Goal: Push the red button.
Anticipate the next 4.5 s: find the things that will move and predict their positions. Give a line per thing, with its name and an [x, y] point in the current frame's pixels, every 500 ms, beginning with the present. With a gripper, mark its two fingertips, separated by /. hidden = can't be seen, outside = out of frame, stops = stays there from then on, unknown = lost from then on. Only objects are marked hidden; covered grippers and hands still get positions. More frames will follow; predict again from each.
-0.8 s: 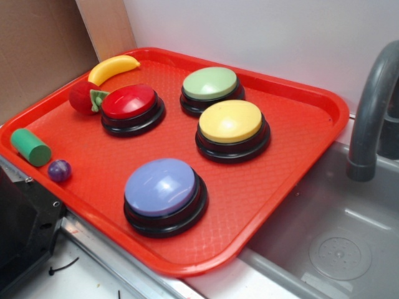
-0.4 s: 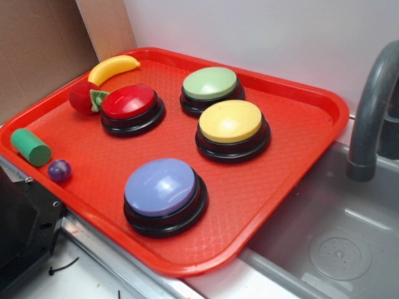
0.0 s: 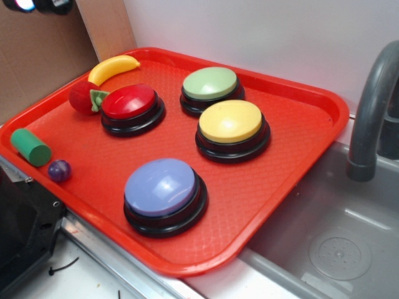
robot's right gripper: [45, 12]/[73, 14] [105, 61]/[128, 73] [113, 89]/[135, 103] [118, 90]/[141, 104] [112, 85]/[138, 97] [103, 64]/[131, 75] [97, 55]/[126, 65] [94, 46]/[123, 56] [92, 39]/[122, 48] [89, 27]/[120, 35]

